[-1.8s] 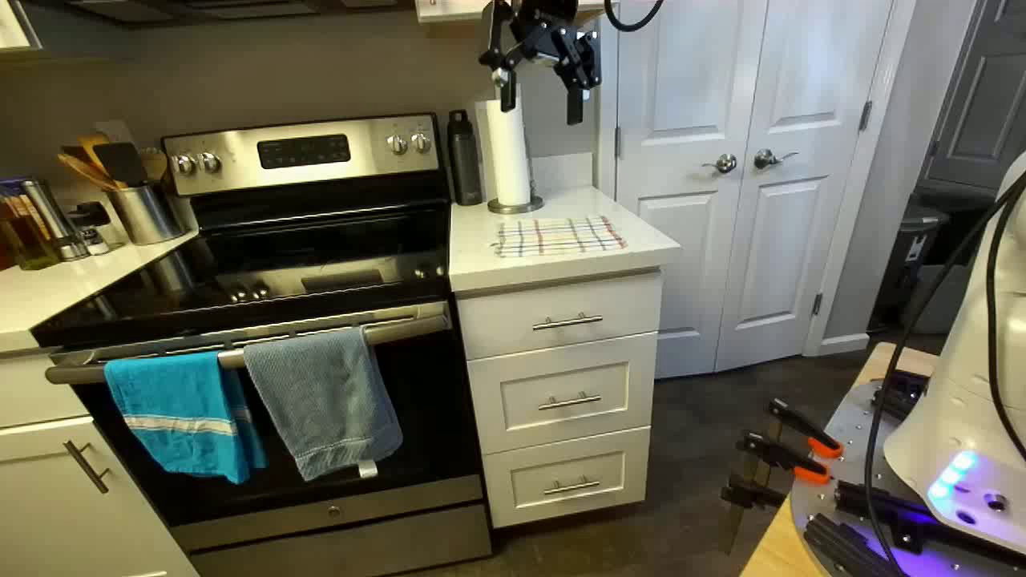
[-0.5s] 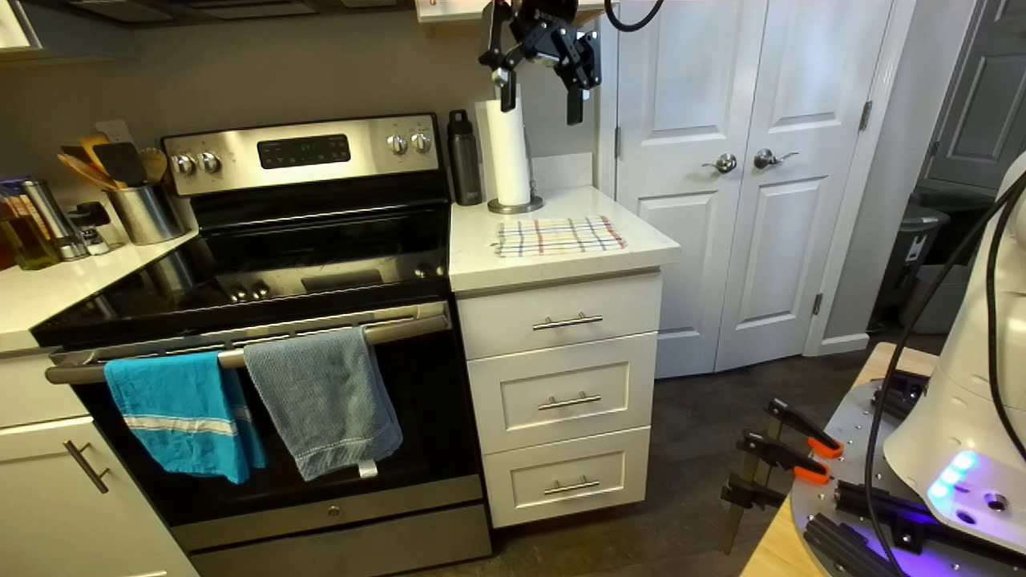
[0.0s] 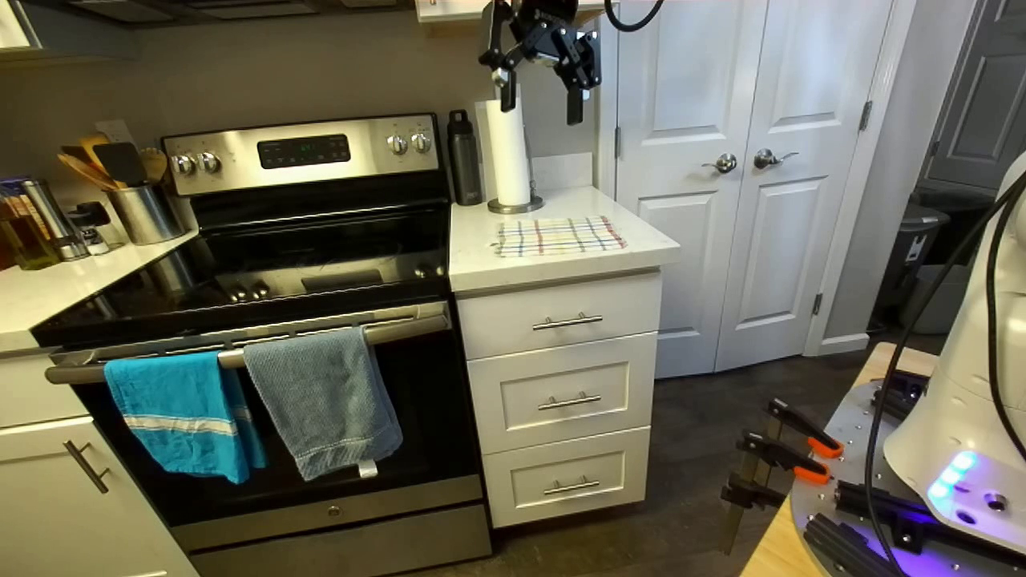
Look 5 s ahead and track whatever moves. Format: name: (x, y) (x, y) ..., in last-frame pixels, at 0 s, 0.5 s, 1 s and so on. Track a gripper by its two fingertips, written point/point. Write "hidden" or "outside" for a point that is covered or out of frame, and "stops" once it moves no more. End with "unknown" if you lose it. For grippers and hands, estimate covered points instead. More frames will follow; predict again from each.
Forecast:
gripper: (574, 123)/(512, 113) (574, 123)/(512, 113) (574, 123)/(512, 113) (579, 124)/(523, 117) (591, 130)/(543, 129) (597, 129)/(555, 133) (597, 130)/(556, 134) (597, 130)/(556, 134) (597, 130)/(556, 134) (590, 139)/(550, 144) (573, 185)/(535, 193)

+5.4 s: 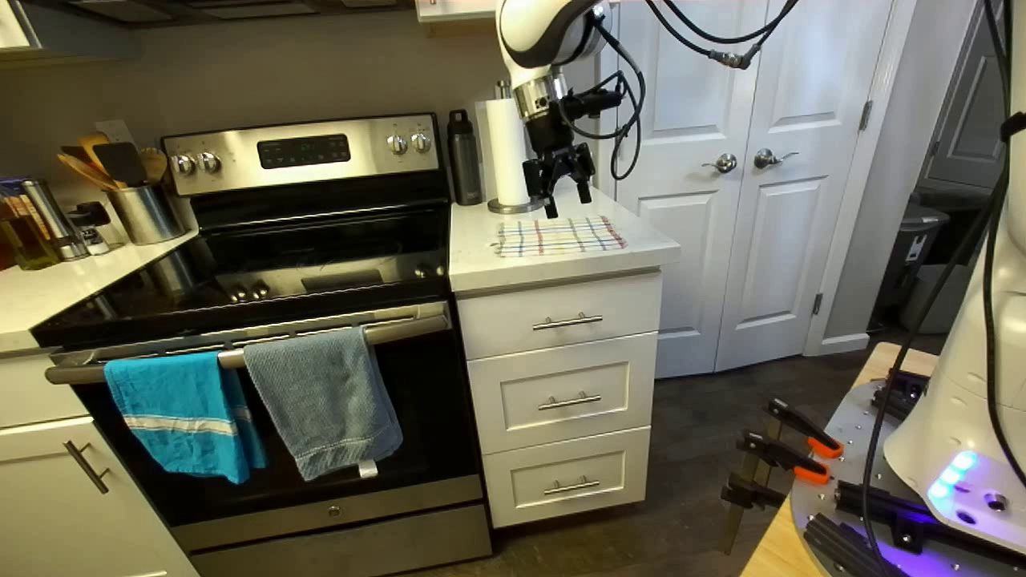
gripper: (587, 203)/(556, 217) (592, 196)/(572, 217) (587, 196)/(571, 218) (587, 195)/(571, 218) (566, 198)/(551, 221) (518, 208)/(510, 231) (473, 206)/(472, 229) (472, 206)/(471, 228) (472, 206)/(471, 229) (438, 208)/(436, 231) (379, 225)/(372, 245)

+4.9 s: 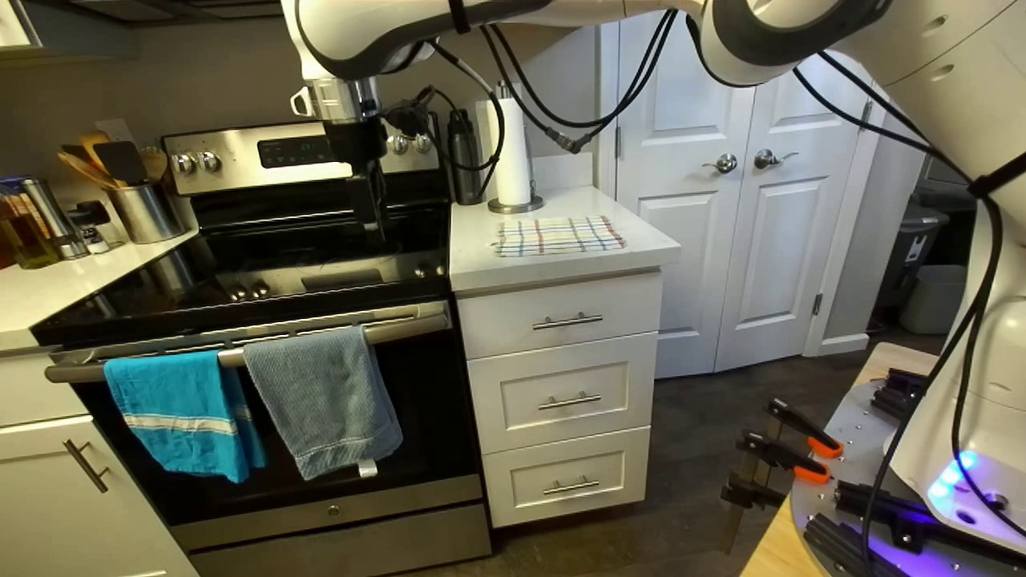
gripper: (385, 220)/(379, 242) (357, 259)/(351, 274) (363, 312)/(358, 324) (390, 343)/(386, 350) (402, 359)/(395, 360) stops

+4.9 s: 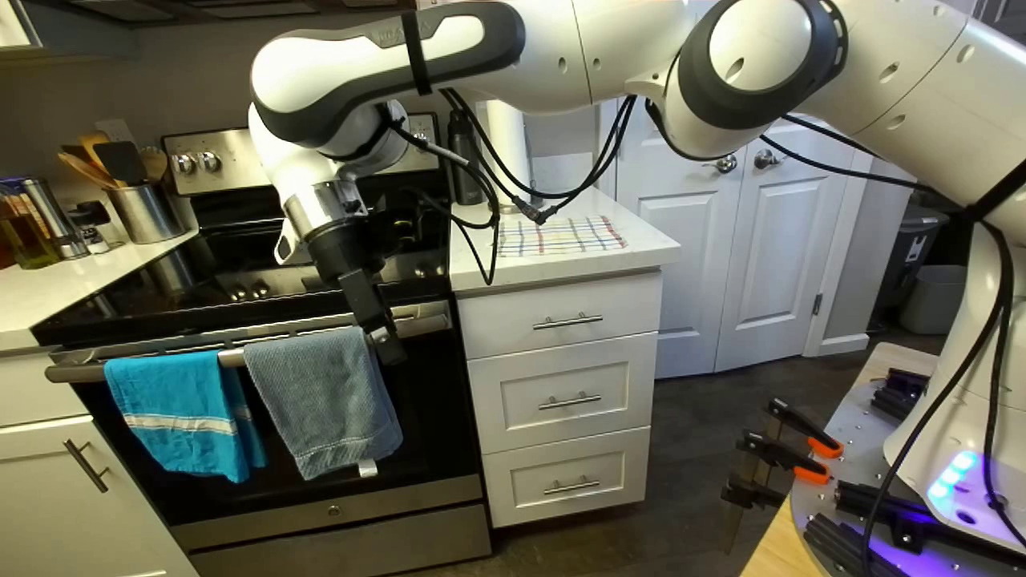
gripper: (402, 359)/(395, 361) (402, 359)/(395, 361) (402, 359)/(395, 361) (407, 362)/(400, 362) (410, 392)/(399, 380) (403, 412)/(377, 380) (397, 416)/(372, 386) stops

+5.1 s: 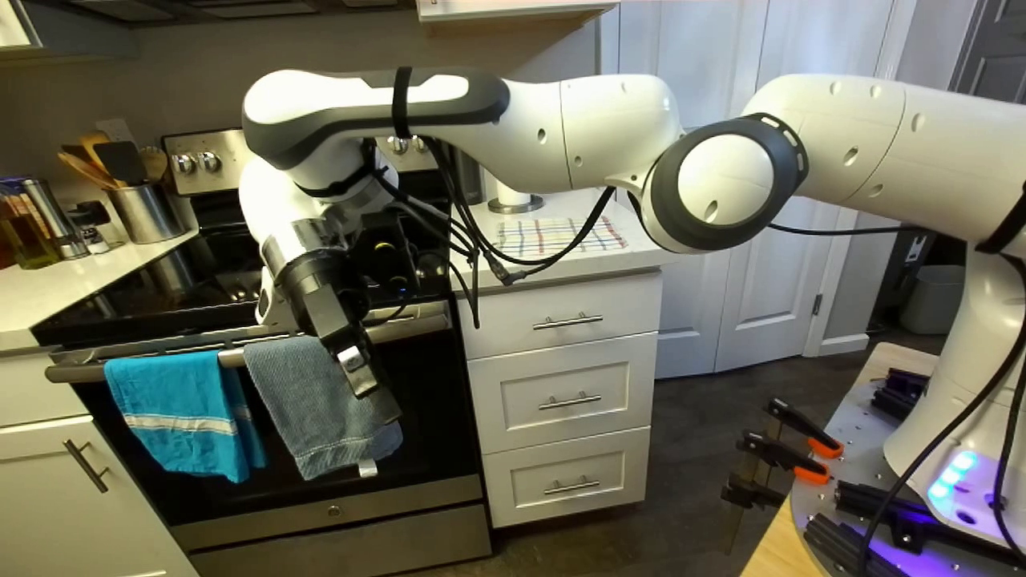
gripper: (396, 417)/(372, 394) (420, 397)/(403, 399) (438, 342)/(425, 354) (468, 308)/(460, 329) (477, 305)/(477, 338) (484, 309)/(484, 343) (465, 310)/(467, 346) (469, 316)/(471, 353) (466, 304)/(472, 341) (473, 306)/(481, 343) (495, 307)/(506, 340)

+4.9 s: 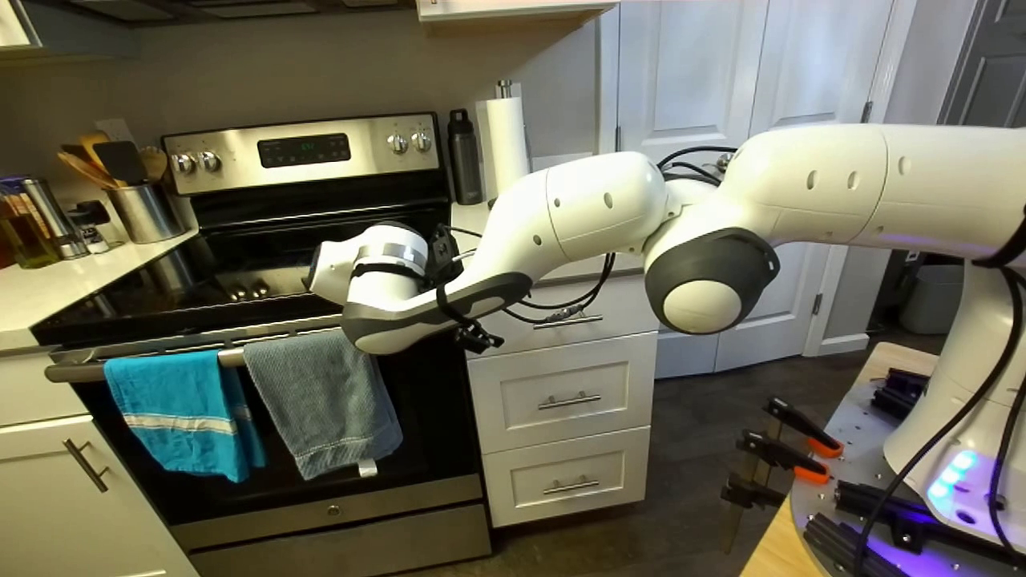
gripper: (491, 306)/(501, 340) (498, 315)/(510, 346) (501, 323)/(514, 354) (501, 323)/(515, 354) (501, 323)/(515, 354) (501, 323)/(515, 354) (503, 326)/(515, 359) (512, 327)/(519, 360) (519, 324)/(528, 358) (522, 322)/(533, 356) (525, 321)/(542, 355)

